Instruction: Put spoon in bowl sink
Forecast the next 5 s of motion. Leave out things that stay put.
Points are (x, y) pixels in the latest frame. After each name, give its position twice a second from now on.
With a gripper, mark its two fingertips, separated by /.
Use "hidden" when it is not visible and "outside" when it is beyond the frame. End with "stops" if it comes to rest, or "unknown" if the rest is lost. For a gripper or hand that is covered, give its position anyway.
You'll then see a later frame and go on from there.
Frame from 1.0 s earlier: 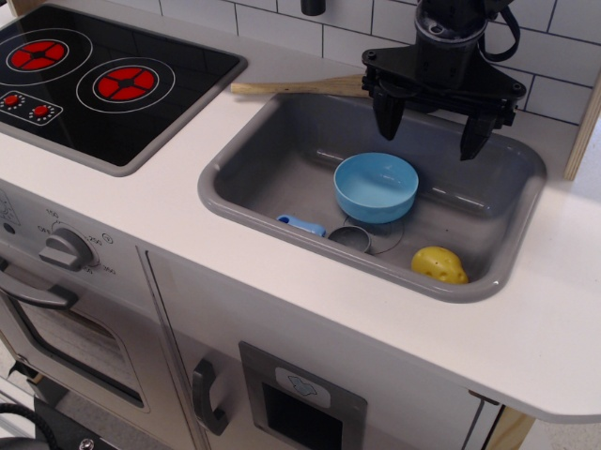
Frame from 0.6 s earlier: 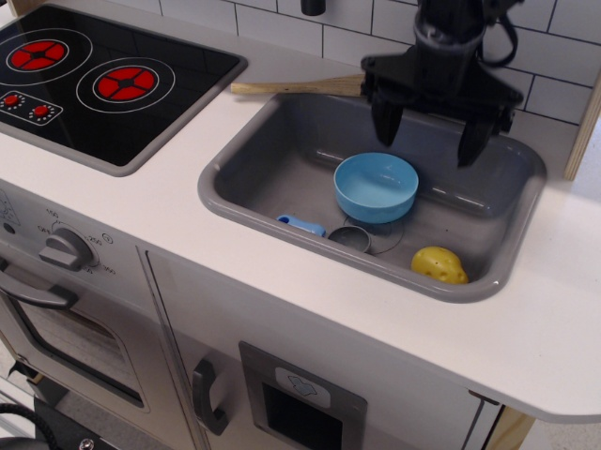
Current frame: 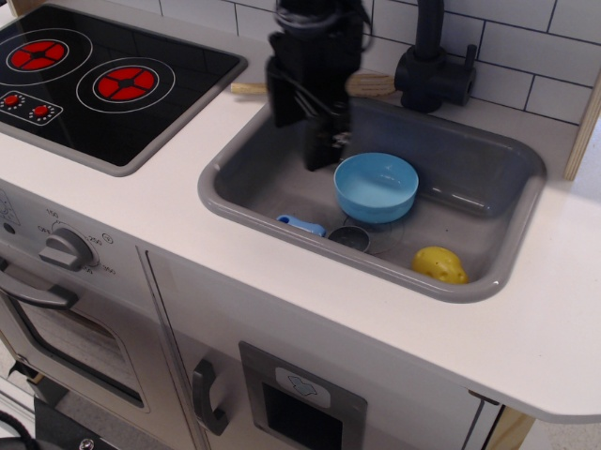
blue-handled gray spoon: (326, 233) (326, 233) (326, 233) (326, 231) (326, 230) (326, 213) (326, 184) (327, 156) (354, 171) (349, 174) (349, 175)
black robot gripper: (283, 126)/(314, 169) (294, 158)/(305, 202) (300, 188)/(293, 230) (303, 202)/(297, 231) (306, 215)/(302, 233) (306, 205)/(305, 217) (304, 179)/(308, 191) (302, 152)/(310, 164) (330, 163)/(343, 177) (330, 157)/(348, 178) (339, 124)/(361, 160)

